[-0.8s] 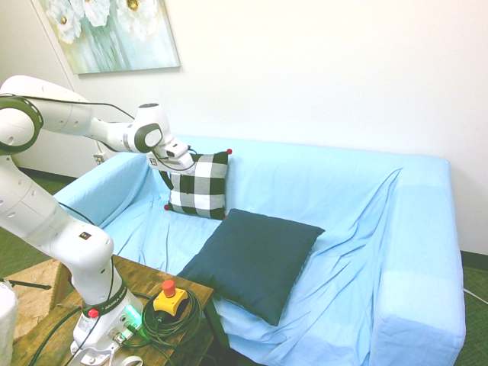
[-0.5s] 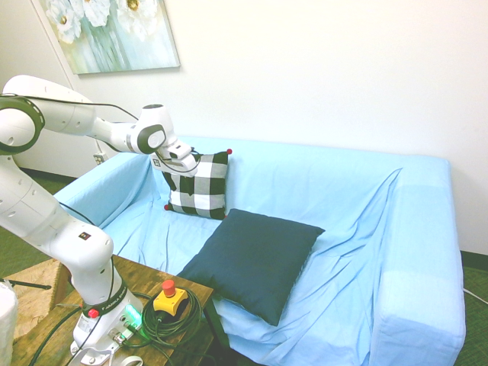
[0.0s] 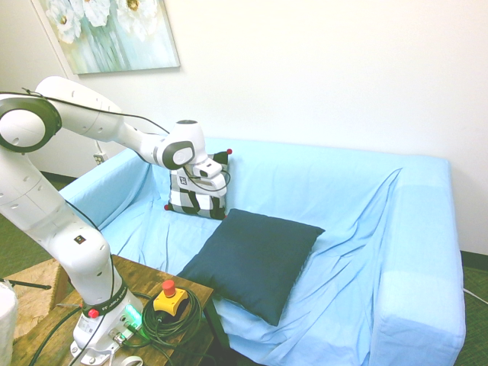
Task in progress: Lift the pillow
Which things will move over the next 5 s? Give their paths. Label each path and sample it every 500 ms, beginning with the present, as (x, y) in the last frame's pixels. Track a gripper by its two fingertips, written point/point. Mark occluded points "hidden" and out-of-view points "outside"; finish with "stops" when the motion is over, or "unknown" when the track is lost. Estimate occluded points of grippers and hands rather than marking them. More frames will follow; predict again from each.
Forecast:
teal striped pillow: (253, 261) (253, 261) (253, 261) (253, 261) (253, 261) (253, 260) (253, 255) (257, 235) (264, 210) (274, 194) (281, 188)
gripper: (215, 214)/(199, 209) (233, 255)/(215, 249) (229, 287)/(211, 279) (227, 300)/(210, 291) (225, 313)/(207, 303) (229, 308)/(212, 299) (236, 287)/(219, 279) (243, 243)/(226, 237) (250, 200)/(234, 197) (261, 170)/(245, 168) (269, 150)/(254, 147)

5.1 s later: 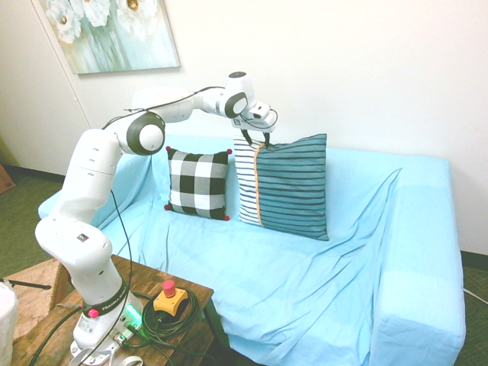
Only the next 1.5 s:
gripper: (269, 147)/(254, 144) (263, 147)/(247, 144) (230, 159)/(216, 157) unknown

